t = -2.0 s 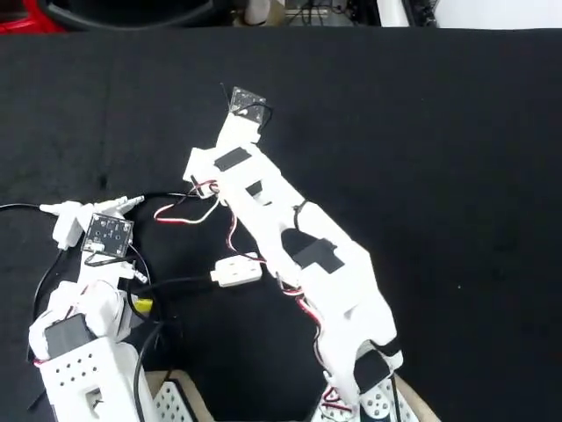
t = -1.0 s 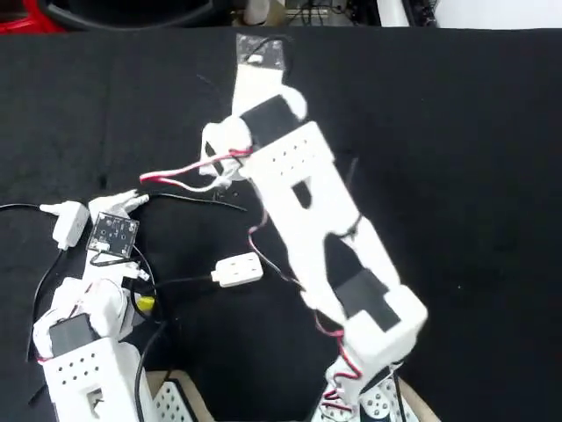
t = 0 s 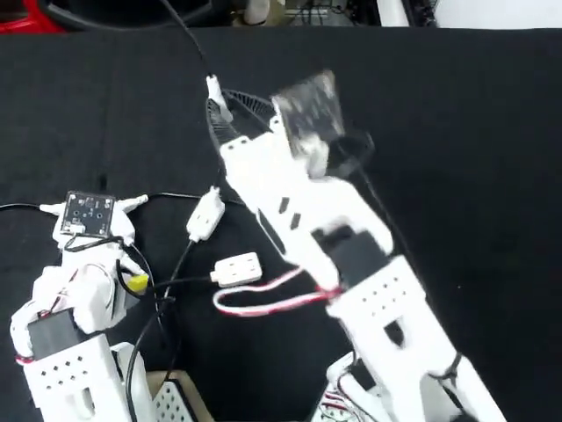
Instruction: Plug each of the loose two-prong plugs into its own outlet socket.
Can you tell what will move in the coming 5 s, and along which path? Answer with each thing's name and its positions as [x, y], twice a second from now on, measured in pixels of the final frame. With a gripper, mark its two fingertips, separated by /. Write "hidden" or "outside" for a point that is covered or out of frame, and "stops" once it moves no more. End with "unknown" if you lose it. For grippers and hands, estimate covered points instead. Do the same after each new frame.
white two-prong plug with black cord: [219, 99] [229, 97] [265, 139] [251, 175] [225, 209] [211, 234] [236, 239] [328, 232] [331, 273] [330, 279] [319, 245]
left gripper: [97, 257]/[148, 277] [98, 253]/[168, 265] [89, 227]/[168, 230] [108, 217]/[183, 231] [134, 210]/[202, 240] [150, 206]/[214, 241] [143, 210]/[209, 234] [116, 233]/[181, 248] [113, 238]/[176, 254] stops
right gripper: [213, 99]/[226, 91] [225, 98]/[240, 88] [264, 139]/[281, 132] [252, 176]/[269, 170] [226, 212]/[242, 206] [212, 237]/[227, 231] [235, 241]/[250, 234] [322, 236]/[336, 232] [326, 269]/[339, 267] [325, 271]/[338, 270] [313, 239]/[327, 237]

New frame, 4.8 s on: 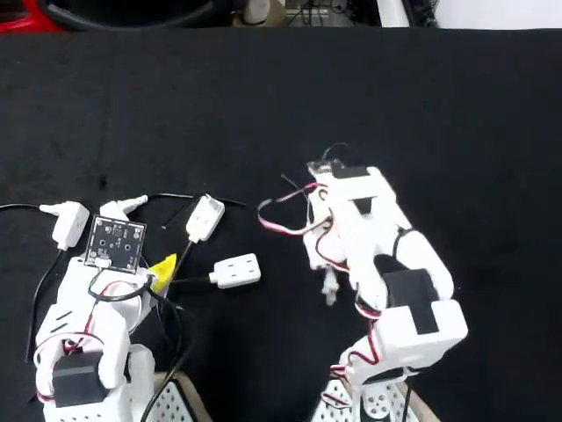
white two-prong plug with black cord: [330, 282] [303, 188] [216, 206] [208, 244] [217, 255] [250, 246] hidden hidden hidden hidden hidden
white outlet socket with black cord: [235, 271] [235, 271] hidden hidden hidden [235, 271] [235, 271] [235, 271] [237, 271] [240, 270] [223, 264]
left gripper: [113, 238]/[176, 254] [107, 232]/[178, 248] [144, 225]/[202, 263] [140, 214]/[200, 240] [134, 217]/[196, 239] [133, 242]/[188, 270] [129, 260]/[173, 288] stops
right gripper: [325, 273]/[338, 272] [295, 188]/[310, 184] [206, 205]/[225, 198] [201, 237]/[214, 230] [210, 256]/[222, 245] [247, 249]/[260, 243] [255, 263]/[267, 257] [252, 262]/[264, 256] [253, 262]/[265, 257] [255, 263]/[267, 259] [236, 256]/[247, 249]

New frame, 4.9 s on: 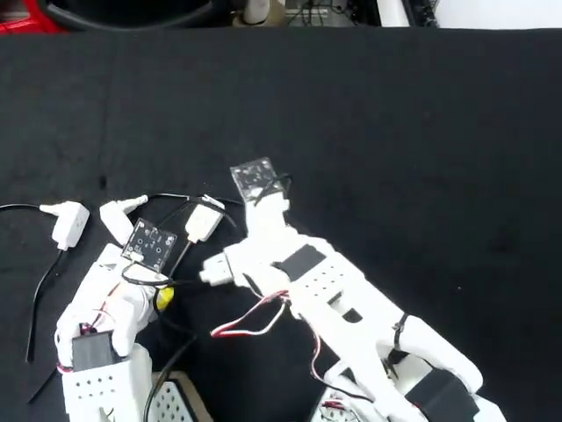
white outlet socket with black cord: [226, 266] [217, 258] [217, 259] [217, 260] [215, 262] [213, 262] [215, 261] [214, 260] [212, 258] stops
left gripper: [130, 261]/[174, 289] [130, 261]/[174, 289] [130, 261]/[174, 289] [130, 261]/[174, 289] [130, 261]/[174, 289] [130, 261]/[174, 289] [130, 261]/[174, 289] [130, 261]/[165, 284] [130, 261]/[143, 271] [129, 260]/[135, 265] [130, 264]/[135, 267]
right gripper: [240, 258]/[251, 252] [227, 251]/[237, 242] [225, 253]/[234, 243] [226, 251]/[235, 241] [224, 250]/[234, 240] [222, 250]/[232, 241] [222, 247]/[236, 238] [247, 247]/[265, 238] [306, 256]/[322, 250] [336, 263]/[345, 260] [366, 285]/[374, 285]

